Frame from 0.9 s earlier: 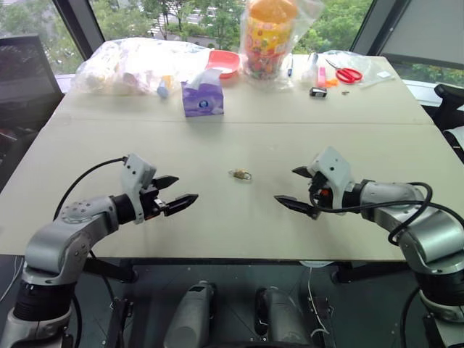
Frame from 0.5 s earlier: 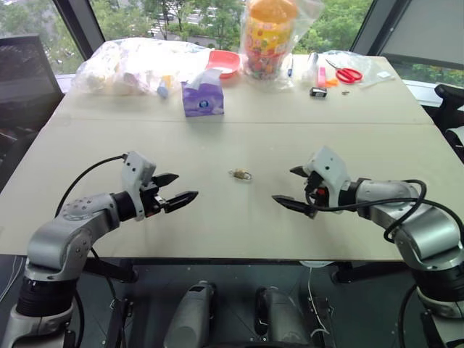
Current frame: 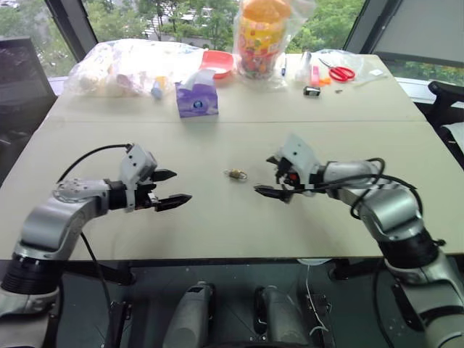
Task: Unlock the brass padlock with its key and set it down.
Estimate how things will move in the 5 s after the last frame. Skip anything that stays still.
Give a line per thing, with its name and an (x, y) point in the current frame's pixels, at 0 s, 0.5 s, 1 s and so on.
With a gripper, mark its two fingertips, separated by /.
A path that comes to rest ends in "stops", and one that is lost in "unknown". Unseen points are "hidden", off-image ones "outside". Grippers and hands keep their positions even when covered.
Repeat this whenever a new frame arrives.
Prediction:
brass padlock: (237, 175) (234, 174) (229, 173) (230, 167) (229, 143) (227, 138) (231, 141) (234, 144) (230, 144) stops
small silver key: (227, 173) (224, 173) (219, 172) (221, 164) (218, 142) (215, 137) (219, 140) (223, 142) (218, 142) (217, 142) hidden
left gripper: (177, 174)/(192, 196) (171, 176)/(183, 201) (172, 181)/(185, 204) (177, 169)/(191, 189) (194, 141)/(206, 152) (210, 133)/(215, 138) (215, 136)/(219, 140) (220, 139)/(223, 142) (215, 139)/(221, 147) (220, 138)/(226, 146) (222, 140)/(228, 146)
right gripper: (265, 160)/(253, 188) (240, 161)/(229, 183) (232, 163)/(223, 180) (228, 161)/(224, 168) (227, 136)/(226, 149) (225, 132)/(223, 145) (229, 135)/(227, 147) (233, 137)/(230, 148) (228, 137)/(226, 149) (226, 136)/(225, 149) (234, 130)/(227, 148)

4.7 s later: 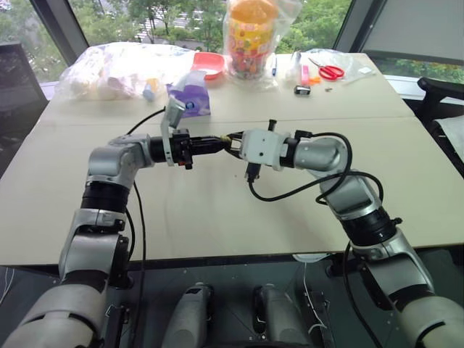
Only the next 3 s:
brass padlock: (230, 143) (230, 145) (231, 146) (231, 148) (233, 151) (242, 159) (250, 173)
left gripper: (222, 138)/(228, 145) (223, 140)/(228, 147) (223, 142)/(229, 149) (224, 143)/(230, 150) (226, 144)/(232, 151) (238, 154)/(242, 159) (253, 165)/(251, 170)
right gripper: (227, 136)/(225, 149) (238, 127)/(228, 147) (250, 117)/(231, 144) (259, 112)/(234, 143) (266, 124)/(244, 152) (296, 151)/(277, 178) (299, 171)/(280, 196)

